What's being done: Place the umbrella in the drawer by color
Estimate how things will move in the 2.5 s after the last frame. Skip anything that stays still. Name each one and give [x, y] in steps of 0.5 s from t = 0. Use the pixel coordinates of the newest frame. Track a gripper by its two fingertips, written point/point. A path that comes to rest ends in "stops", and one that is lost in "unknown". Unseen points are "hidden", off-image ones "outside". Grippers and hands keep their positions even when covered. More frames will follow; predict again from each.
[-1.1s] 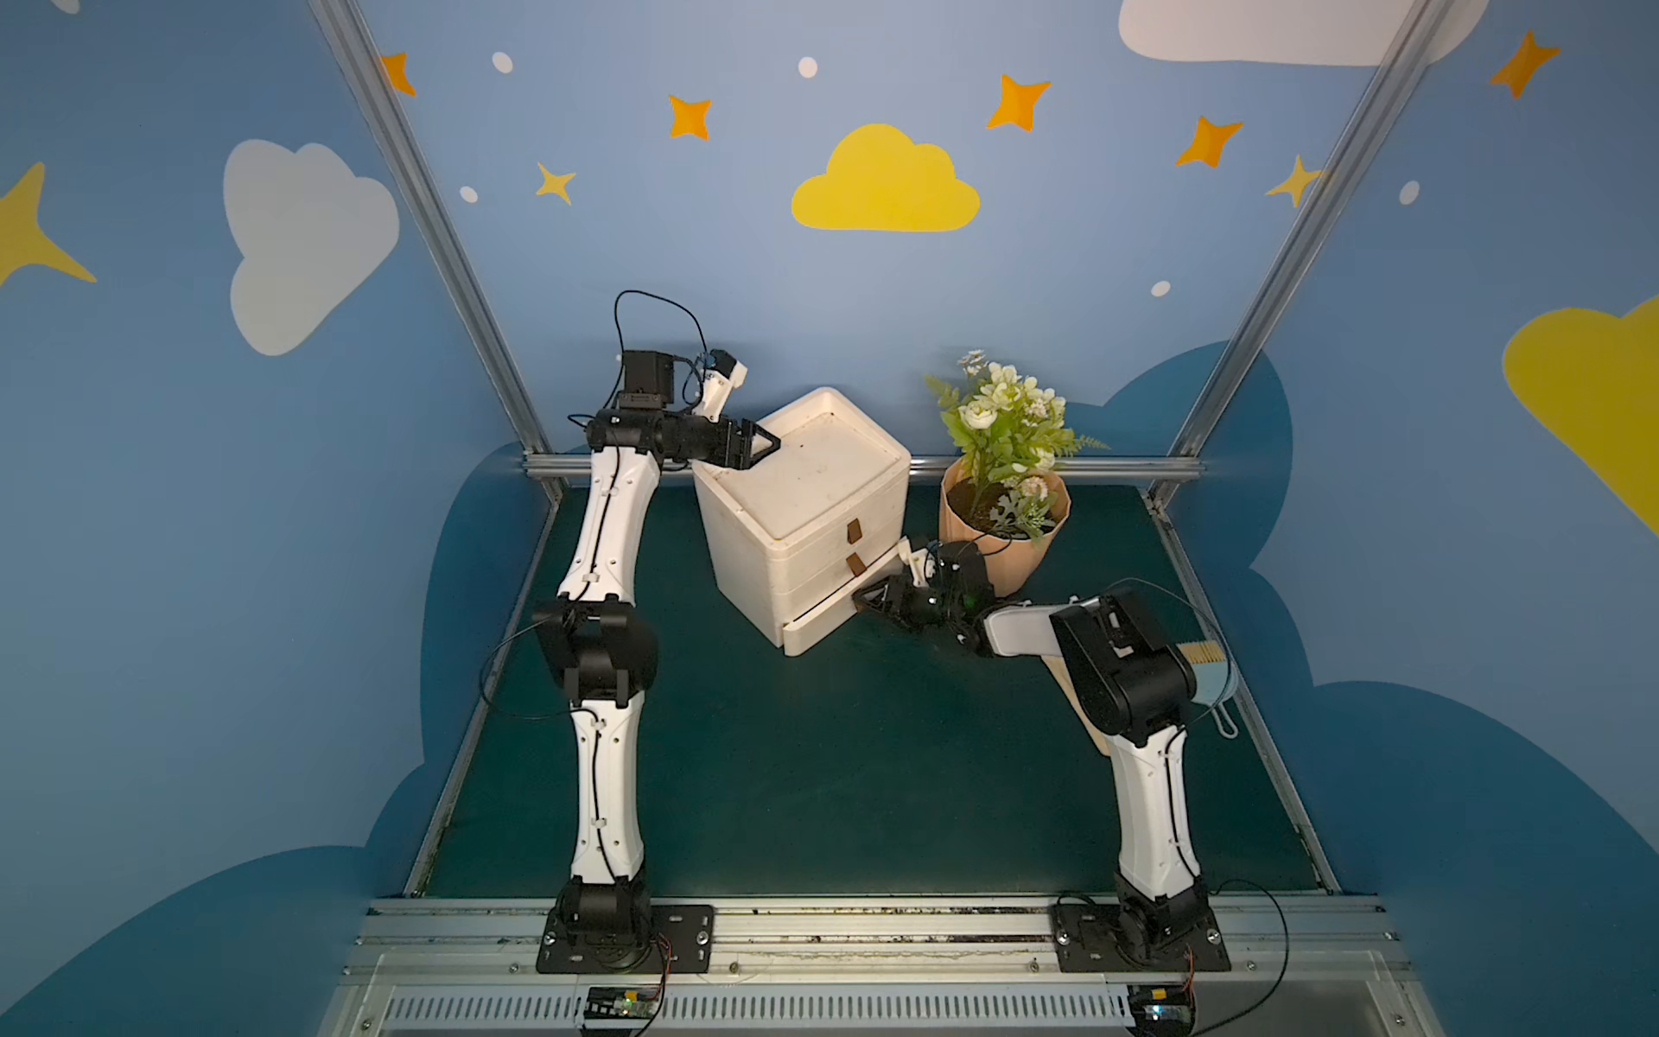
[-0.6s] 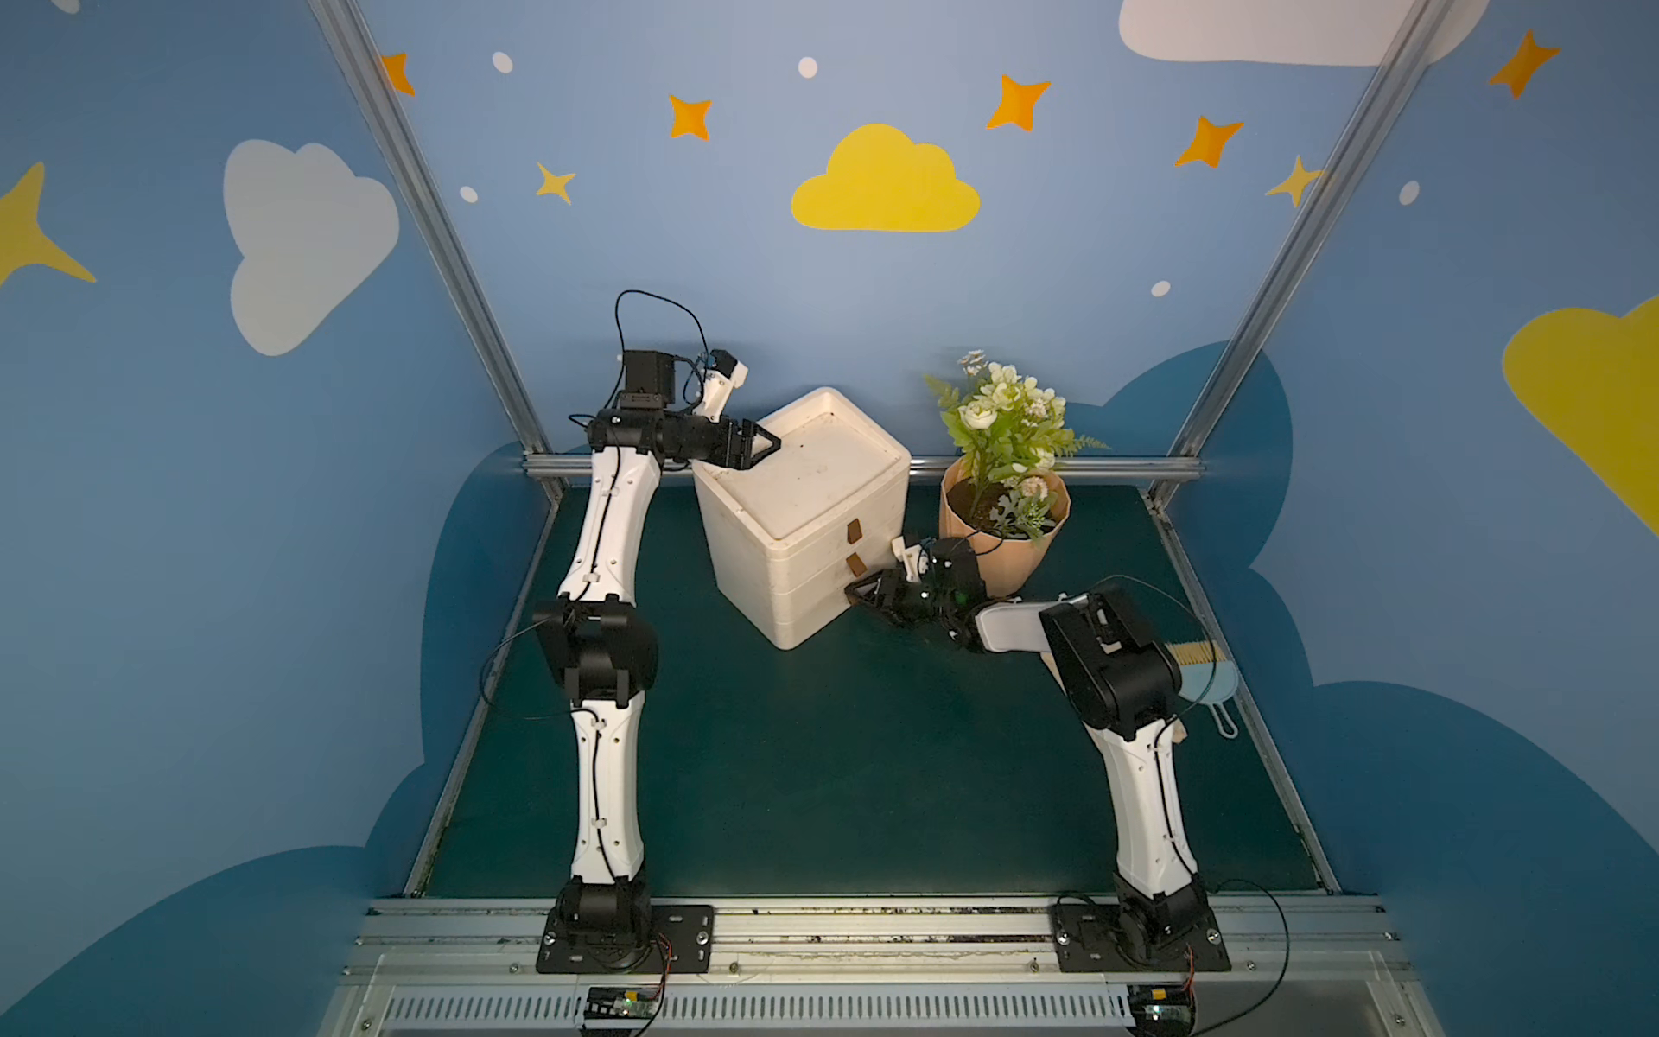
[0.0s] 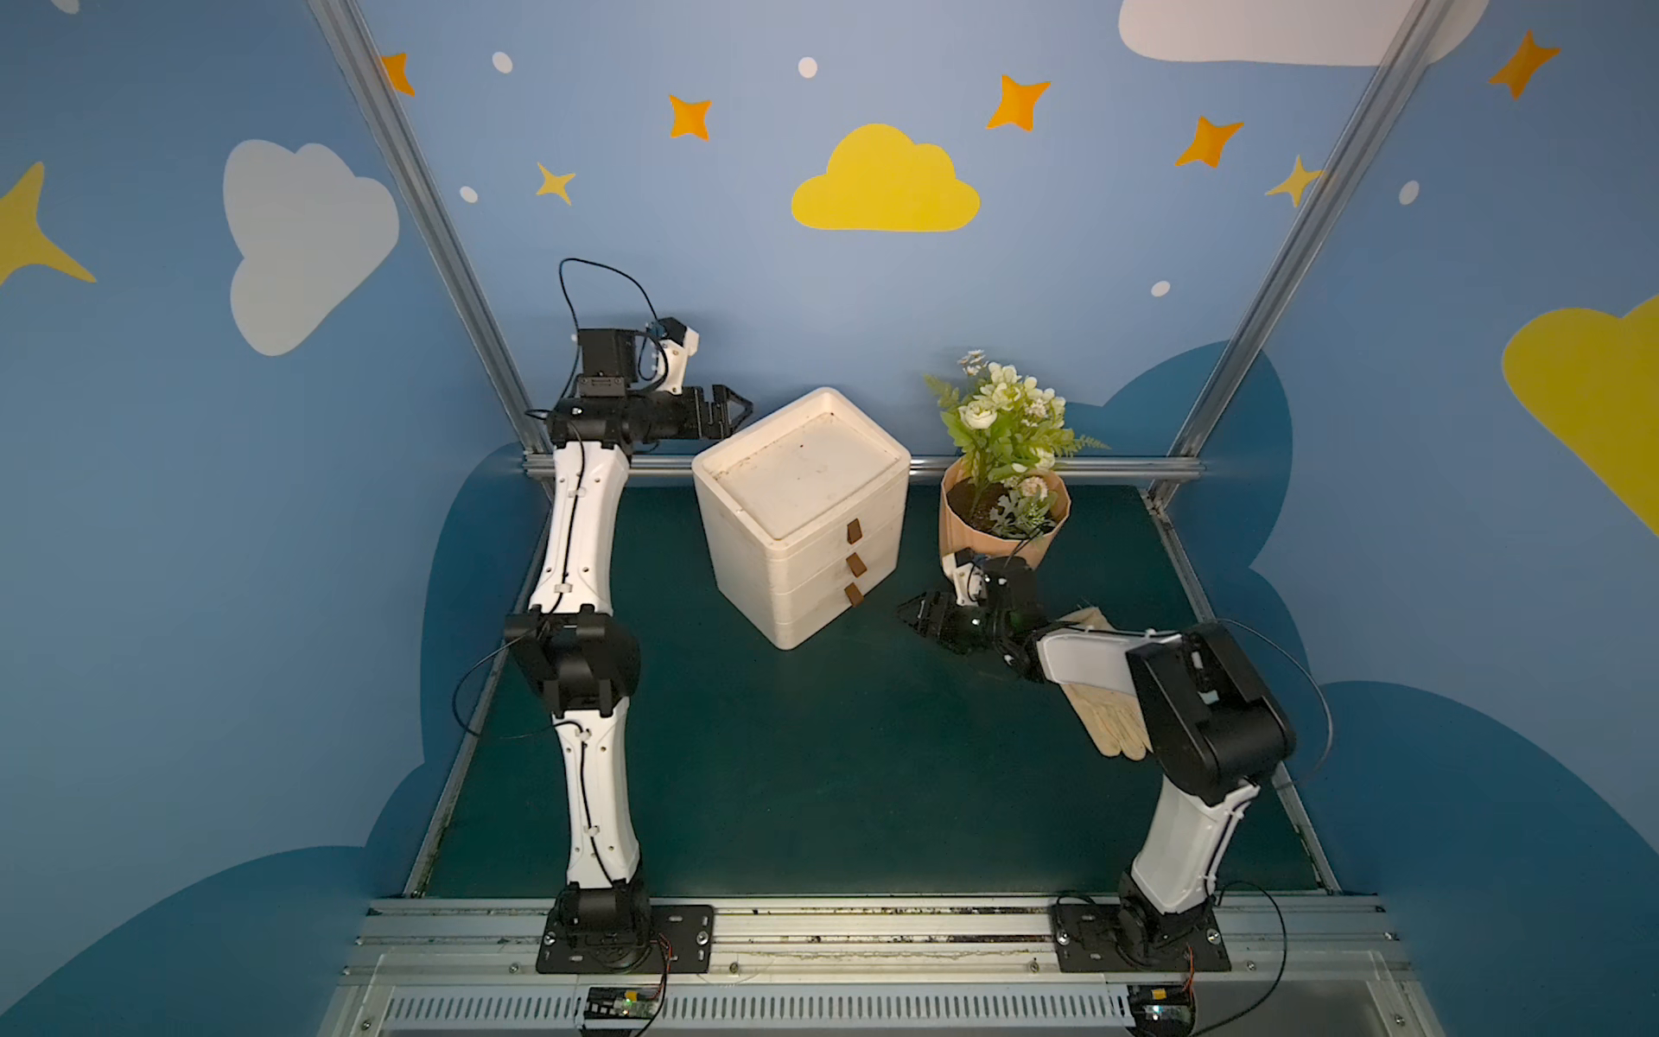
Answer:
left gripper: [752, 404]/[752, 410] [697, 485]/[692, 521] [673, 592]/[683, 632] [666, 640]/[684, 677] [694, 652]/[702, 686] [705, 646]/[710, 679]
right gripper: [900, 614]/[902, 607] [1016, 612]/[1019, 583] [1055, 666]/[1061, 631] [1058, 677]/[1060, 638] [1051, 669]/[1049, 630] [1048, 666]/[1046, 627]

